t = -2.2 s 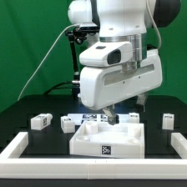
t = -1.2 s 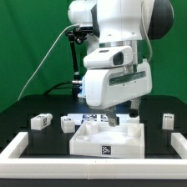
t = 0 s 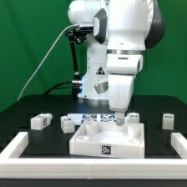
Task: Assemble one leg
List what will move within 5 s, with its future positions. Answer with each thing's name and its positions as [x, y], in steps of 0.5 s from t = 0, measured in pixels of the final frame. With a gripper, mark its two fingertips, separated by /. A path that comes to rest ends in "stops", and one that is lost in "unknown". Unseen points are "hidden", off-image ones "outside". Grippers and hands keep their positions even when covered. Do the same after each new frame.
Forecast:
white square tabletop: [109, 140] [109, 140] [109, 140] [109, 140] [107, 141] [107, 141] [112, 141] [123, 142] [139, 145] [143, 147] [144, 148]
gripper: [120, 124]/[123, 117] [118, 126]/[121, 118] [116, 132]/[118, 124] [116, 136]/[118, 128] [117, 133]/[117, 131] [117, 132]/[117, 131] [116, 133]/[116, 132] [122, 134]/[122, 133] [135, 136]/[134, 135] [139, 138]/[139, 137] [141, 139]/[141, 138]

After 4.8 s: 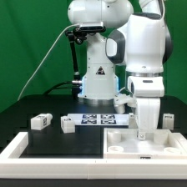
gripper: [141, 138]/[141, 137] [141, 139]/[141, 138] [143, 143]/[140, 135] [143, 143]/[140, 133] [146, 119]/[146, 113] [143, 120]/[149, 114] [141, 119]/[162, 115] [147, 117]/[172, 116] [153, 115]/[177, 114] [149, 114]/[173, 113] [154, 111]/[177, 111]

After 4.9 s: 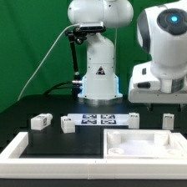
white table leg with tags: [168, 122] [168, 122] [168, 122] [167, 122] [167, 122] [163, 110] [162, 105] [164, 104] [165, 105] [167, 106] [172, 107]
gripper: [153, 110]/[177, 110] [154, 116]/[178, 117] [157, 119]/[180, 120] [160, 119]/[174, 120] [162, 119]/[172, 120] [156, 104]/[166, 104] [156, 102]/[167, 102] [154, 106]/[165, 105] [159, 103]/[171, 102] [159, 104]/[171, 103] [160, 105]/[172, 103]

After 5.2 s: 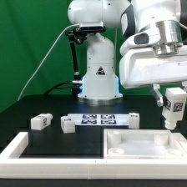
white table leg with tags: [174, 108] [176, 117] [177, 127] [177, 131] [177, 133] [177, 135] stops
gripper: [166, 105]/[178, 104] [171, 117]/[184, 116] [169, 125]/[182, 124] [166, 129]/[179, 128] [168, 133]/[181, 132] [163, 134]/[185, 132] [159, 134]/outside [159, 122]/outside [162, 127]/outside [162, 130]/outside [170, 129]/[184, 126]

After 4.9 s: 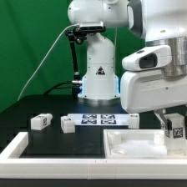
gripper: [170, 129]/[185, 126] [169, 130]/[185, 128] [164, 131]/[179, 132] [165, 129]/[175, 132] [158, 127]/[185, 133] [160, 129]/outside [162, 130]/outside [163, 131]/outside [169, 130]/[184, 129] [167, 130]/[182, 131] [166, 129]/[175, 133]

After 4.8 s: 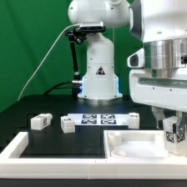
gripper: [165, 130]/[177, 133] [167, 129]/[175, 132] [160, 127]/outside [157, 128]/outside [157, 130]/outside [167, 130]/[182, 129] [170, 130]/[184, 132] [172, 130]/[180, 134] [170, 128]/[184, 136] [164, 129]/outside [162, 129]/outside

